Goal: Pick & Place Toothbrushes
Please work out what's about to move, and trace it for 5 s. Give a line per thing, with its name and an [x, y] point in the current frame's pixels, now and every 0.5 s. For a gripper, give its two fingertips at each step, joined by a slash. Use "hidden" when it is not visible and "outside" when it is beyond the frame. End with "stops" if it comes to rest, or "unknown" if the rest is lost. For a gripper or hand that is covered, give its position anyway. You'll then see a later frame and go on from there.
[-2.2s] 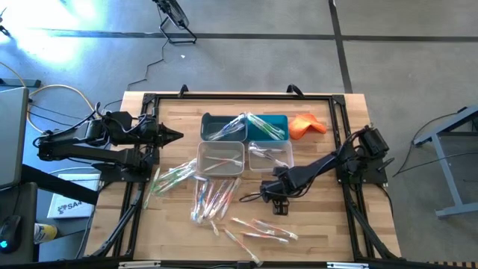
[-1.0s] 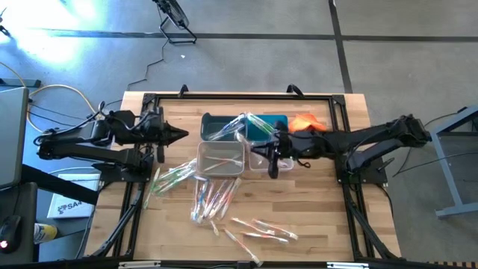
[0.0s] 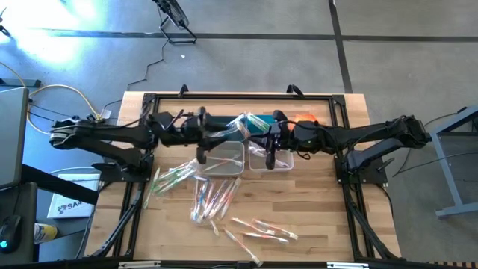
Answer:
wrapped pink toothbrush: [247, 137] [246, 137] [247, 138] [246, 139] [245, 140] [244, 140] [244, 140] [243, 140] [243, 140] [242, 140] [231, 147]
robot's left gripper: [230, 129]/[230, 138] [240, 128]/[241, 137] [242, 129]/[242, 138] [246, 132]/[246, 140] [246, 133]/[245, 141] [246, 134]/[246, 142] [246, 135]/[246, 140] [246, 137]/[246, 138] [246, 137]/[246, 139] [245, 137]/[245, 138] [236, 138]/[236, 139]
robot's right gripper: [249, 137]/[249, 136] [248, 139]/[248, 138] [248, 141]/[248, 140] [249, 141]/[249, 140] [246, 141]/[246, 141] [244, 139]/[244, 138] [243, 138]/[244, 138] [244, 139]/[244, 138] [243, 141]/[243, 139] [244, 147]/[247, 135] [263, 136]/[266, 123]

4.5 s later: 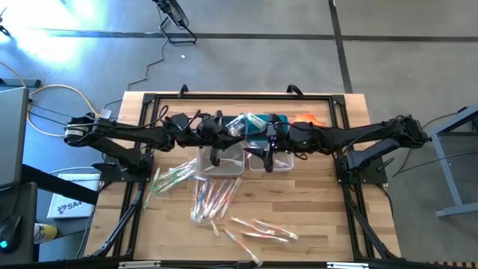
wrapped pink toothbrush: [242, 140] [231, 147] [222, 152] [221, 154] [222, 157] [224, 159] stops
robot's left gripper: [245, 137]/[245, 138] [236, 138]/[236, 139] [225, 147]/[226, 147] [224, 151]/[224, 152] [224, 155]/[225, 156] [224, 158]/[225, 159] [224, 155]/[226, 160] [225, 155]/[227, 161] [230, 154]/[231, 158] [219, 153]/[219, 153] [187, 157]/[187, 157]
robot's right gripper: [244, 147]/[247, 135] [263, 136]/[266, 123] stops

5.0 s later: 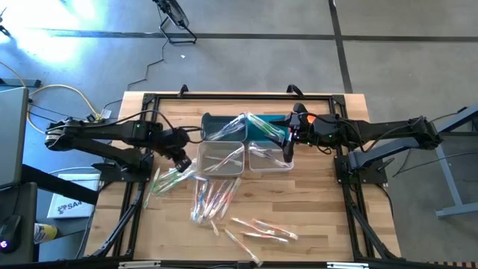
wrapped green toothbrush: [177, 170] [177, 170] [177, 170] [177, 170] [177, 170] [177, 170] [177, 170] [177, 170] [177, 170] [178, 167] [177, 155]
robot's left gripper: [187, 157]/[187, 157] [180, 158]/[180, 158] [175, 158]/[178, 164] [181, 163]/[184, 168] [182, 166]/[184, 171] [182, 163]/[185, 168] [182, 164]/[185, 170] [185, 165]/[186, 168] [185, 168]/[185, 169] [188, 168]/[188, 168] [190, 152]/[190, 152]

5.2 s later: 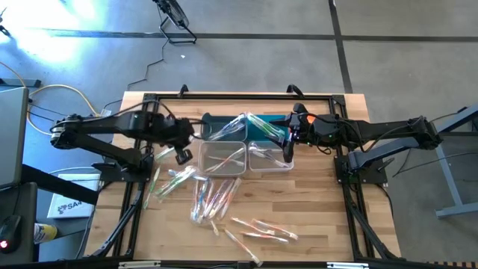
wrapped green toothbrush: [176, 147] [205, 126] [227, 123] [241, 124] [242, 125] [242, 127] [242, 127] [241, 127] [242, 126] [245, 122] [250, 123]
robot's left gripper: [190, 142]/[190, 143] [213, 121]/[214, 121] [232, 113]/[232, 114] [246, 121]/[246, 121] [246, 121]/[246, 122] [248, 123]/[248, 123] [249, 122]/[249, 123] [247, 114]/[249, 124] [246, 114]/[249, 125] [228, 111]/[231, 121] [216, 116]/[219, 125]
robot's right gripper: [266, 135]/[270, 122] [266, 135]/[270, 122] [259, 134]/[262, 121] [240, 137]/[243, 124] [236, 135]/[238, 124] [236, 132]/[236, 129] [236, 131]/[236, 130] [236, 131]/[236, 130] [236, 128]/[236, 127] [239, 124]/[239, 124] [253, 123]/[253, 123]

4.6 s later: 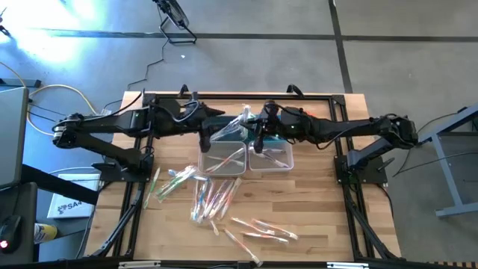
wrapped green toothbrush: [245, 122] [252, 123] [258, 124] [265, 125] [265, 129] [265, 125] [264, 126] [267, 128] stops
robot's left gripper: [225, 112]/[228, 123] [214, 117]/[217, 127] [212, 119]/[215, 128] stops
robot's right gripper: [241, 122]/[241, 122] [256, 123]/[256, 122] [268, 121]/[268, 120] [272, 127]/[272, 126] [271, 126]/[271, 126] [272, 120]/[272, 120] [272, 122]/[271, 118] [271, 126]/[270, 121] [272, 122]/[272, 122] [286, 115]/[286, 115] [291, 111]/[291, 111]

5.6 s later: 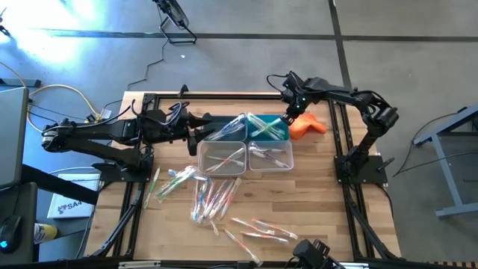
robot's right gripper: [290, 116]/[290, 116] [289, 116]/[289, 116] [276, 123]/[276, 123] [263, 132]/[263, 131] [262, 134]/[262, 134] [263, 131]/[263, 131] [260, 114]/[260, 114] [269, 117]/[269, 117] [273, 147]/[273, 146] [278, 188]/[278, 188] [289, 216]/[289, 215]

